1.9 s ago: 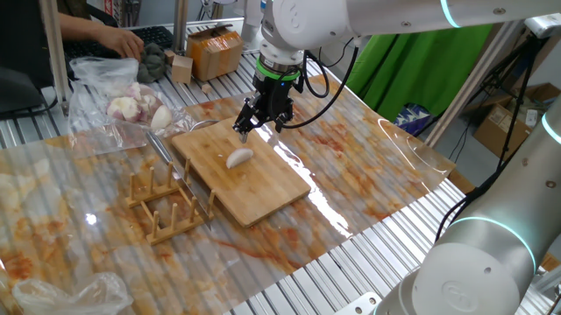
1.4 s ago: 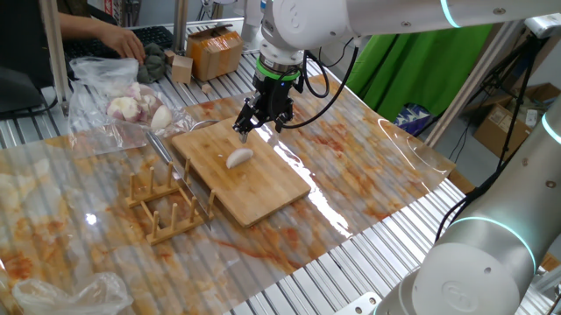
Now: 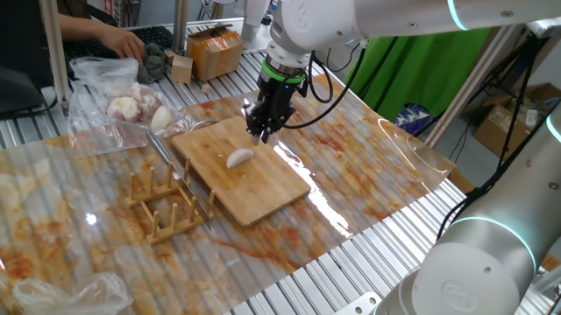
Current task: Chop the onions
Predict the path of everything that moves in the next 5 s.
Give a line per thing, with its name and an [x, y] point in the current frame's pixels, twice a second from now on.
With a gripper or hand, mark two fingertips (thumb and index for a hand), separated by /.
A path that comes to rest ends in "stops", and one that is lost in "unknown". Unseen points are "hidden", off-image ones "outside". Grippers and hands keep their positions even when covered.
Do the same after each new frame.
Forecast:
human hand: [125, 57]/[141, 63] [143, 62]/[156, 67] [195, 139]/[210, 142] [224, 166]/[241, 163] [229, 174]/[246, 170] [231, 174]/[247, 171] [227, 155]/[243, 152] [207, 89]/[221, 85] [172, 76]/[190, 75] [137, 64]/[158, 65] [120, 57]/[141, 63]
gripper: [255, 143]/[262, 141] [255, 143]/[261, 142] [254, 144]/[261, 143] [252, 146]/[259, 144] [251, 148]/[258, 147] [249, 150]/[256, 149] [247, 154]/[254, 153] [246, 158]/[253, 157] [246, 161]/[253, 160] [244, 161]/[250, 161] [250, 155]/[250, 155]

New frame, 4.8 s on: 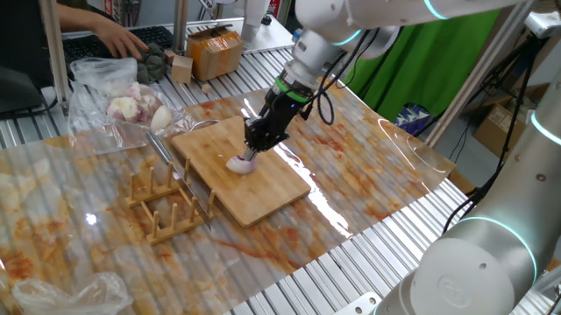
human hand: [116, 57]/[139, 60] [124, 58]/[142, 66] [124, 57]/[141, 64] [127, 58]/[144, 64] [129, 59]/[147, 64] [128, 58]/[140, 65] [127, 58]/[141, 65] [126, 58]/[141, 66] [102, 40]/[116, 38] outside outside
gripper: [245, 159]/[248, 159] [251, 154]/[251, 154] [252, 154]/[252, 154] [253, 155]/[253, 155] [253, 157]/[253, 157] [253, 159]/[253, 159] [254, 159]/[254, 159] [254, 159]/[254, 159] [245, 159]/[245, 159] [223, 156]/[223, 156] [207, 158]/[207, 158]

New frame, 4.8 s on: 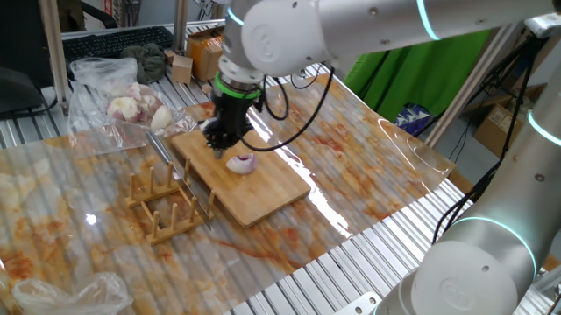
gripper: [216, 157]/[216, 157] [202, 159]/[202, 159] [194, 160]/[194, 160] [195, 160]/[195, 160] [195, 161]/[195, 161] [194, 161]/[194, 161] [195, 161]/[195, 161] [193, 161]/[193, 161] [188, 162]/[188, 162] [185, 164]/[188, 162] [178, 168]/[185, 165]

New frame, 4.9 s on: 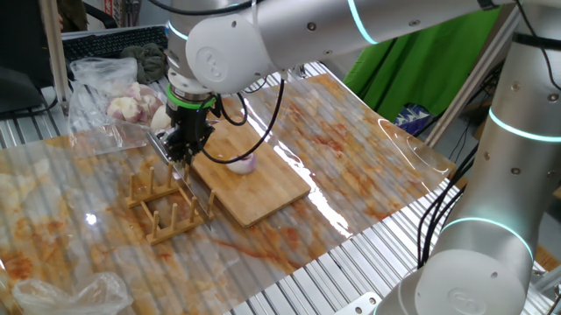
gripper: [178, 168]/[185, 165] [176, 172]/[183, 169] [175, 176]/[182, 173] [176, 180]/[183, 177] [176, 184]/[183, 181] [177, 186]/[184, 183] [176, 190]/[184, 186] [176, 192]/[183, 189] [178, 195]/[185, 192] stops

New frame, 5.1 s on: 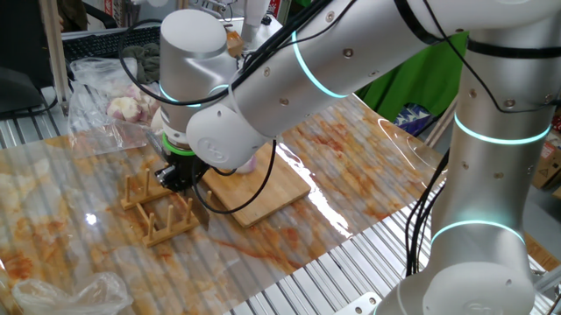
steel cleaver: [181, 184] [181, 184] [181, 184] [181, 184] [184, 178] [190, 170] [198, 162] [206, 155] [210, 149] [214, 144] [217, 138]
gripper: [180, 195]/[184, 193] [180, 195]/[184, 193] [180, 195]/[184, 193] [180, 195]/[184, 193] [180, 190]/[182, 189] [182, 181]/[183, 181] [191, 168]/[191, 168] [201, 158]/[201, 157] [205, 151]/[205, 151] [211, 148]/[211, 147] [211, 143]/[212, 143]

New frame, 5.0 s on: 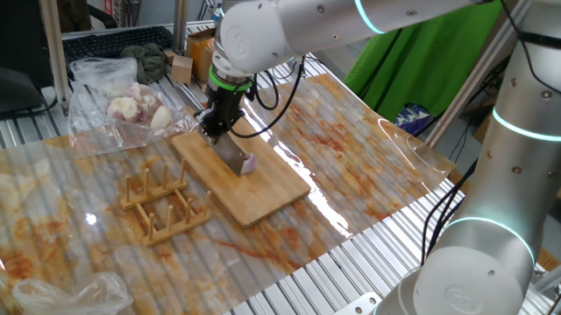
steel cleaver: [217, 138] [216, 137] [216, 136] [216, 136] [220, 135] [235, 136] [236, 139] [237, 142] [236, 144] [235, 148] [235, 150]
gripper: [211, 143]/[212, 143] [212, 143]/[213, 143] [211, 143]/[212, 143] [211, 143]/[211, 143] [214, 143]/[214, 143] [231, 142]/[231, 142] [234, 144]/[234, 144] [234, 146]/[234, 146] [233, 150]/[234, 150] [233, 154]/[233, 154] [233, 156]/[233, 155]

